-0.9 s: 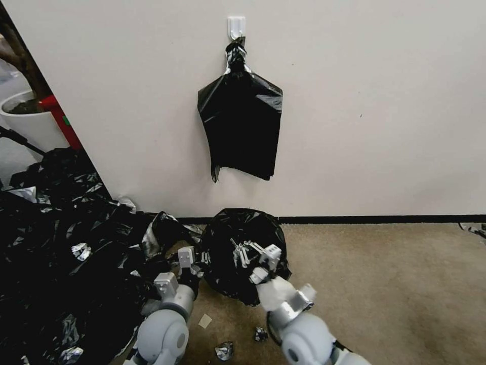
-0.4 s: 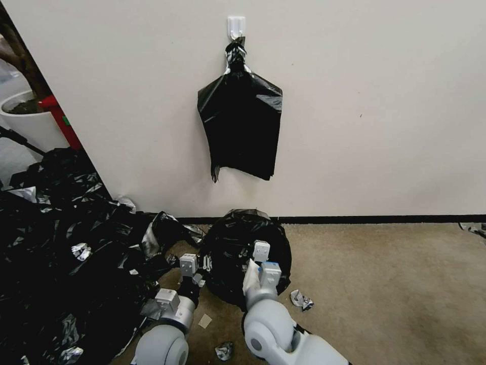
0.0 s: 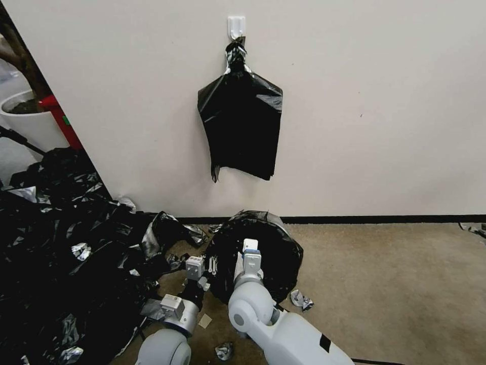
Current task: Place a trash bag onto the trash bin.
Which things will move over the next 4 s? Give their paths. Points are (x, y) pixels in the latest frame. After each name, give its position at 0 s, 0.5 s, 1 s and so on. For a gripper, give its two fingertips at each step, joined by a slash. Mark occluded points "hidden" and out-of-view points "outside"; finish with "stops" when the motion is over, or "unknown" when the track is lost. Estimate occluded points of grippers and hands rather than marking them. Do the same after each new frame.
black trash bag: (254, 259) (257, 261) (260, 261) (256, 262) (247, 266) (238, 272) (236, 262) stops
round white trash bin: (251, 262) (253, 262) (257, 262) (253, 264) (245, 267) (237, 273) (236, 267) stops
robot's left gripper: (216, 243)/(218, 243) (217, 243)/(218, 243) (221, 242)/(222, 242) (222, 243)/(223, 244) (209, 251)/(210, 251) (203, 273)/(204, 273) (192, 267)/(208, 262) (132, 222)/(168, 216) (109, 205)/(148, 203)
robot's right gripper: (244, 245)/(244, 245) (258, 234)/(257, 234) (243, 254)/(243, 254) (260, 242)/(260, 242) (240, 243)/(230, 245) (286, 207)/(254, 211) (291, 218)/(255, 219) (324, 212)/(287, 210) (336, 212)/(299, 210)

